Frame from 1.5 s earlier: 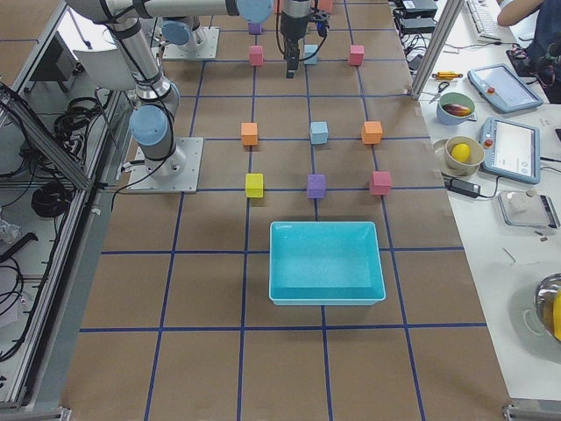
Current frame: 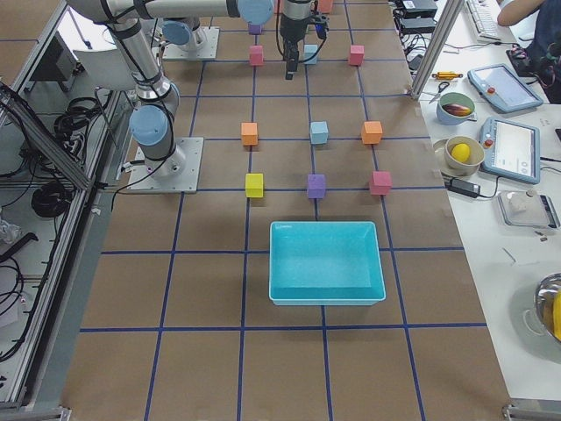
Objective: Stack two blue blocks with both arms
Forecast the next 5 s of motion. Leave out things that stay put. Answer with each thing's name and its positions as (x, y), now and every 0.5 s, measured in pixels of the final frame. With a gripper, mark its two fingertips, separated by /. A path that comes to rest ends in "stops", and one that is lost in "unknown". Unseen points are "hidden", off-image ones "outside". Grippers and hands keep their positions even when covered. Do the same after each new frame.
light blue block: (319, 132) (319, 132) (319, 132) (319, 132) (320, 131) (326, 120) (333, 110) (343, 95) stops
light blue block: (310, 54) hidden hidden hidden hidden hidden hidden hidden hidden (322, 32) hidden
left gripper: (288, 80)/(288, 73) (307, 100)/(307, 92) (324, 119)/(324, 111) (321, 129)/(321, 121) (319, 135)/(319, 128) (325, 125)/(325, 117) (332, 114)/(332, 107) (342, 100)/(342, 93) (346, 93)/(346, 86) stops
right gripper: outside outside (304, 29)/(304, 23) (306, 43)/(306, 37) (308, 55)/(308, 49) (308, 56)/(308, 50) (309, 57)/(309, 51) (309, 56)/(309, 51) (314, 49)/(314, 44) (322, 36)/(322, 30) (335, 40)/(335, 35)

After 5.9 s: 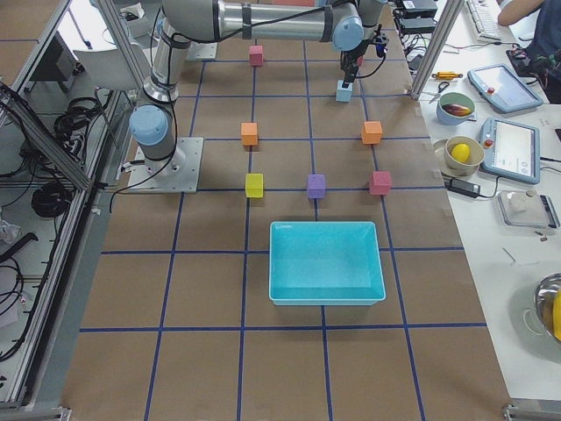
left gripper: (345, 88)/(345, 80) (326, 88)/(326, 80) (306, 88)/(306, 80) (291, 88)/(291, 80) stops
right gripper: (360, 53)/(360, 47) (354, 63)/(354, 58) (348, 74)/(348, 68) (343, 83)/(343, 76) (344, 83)/(344, 76) (346, 84)/(346, 77) (347, 81)/(347, 73) (349, 60)/(349, 54) outside outside outside

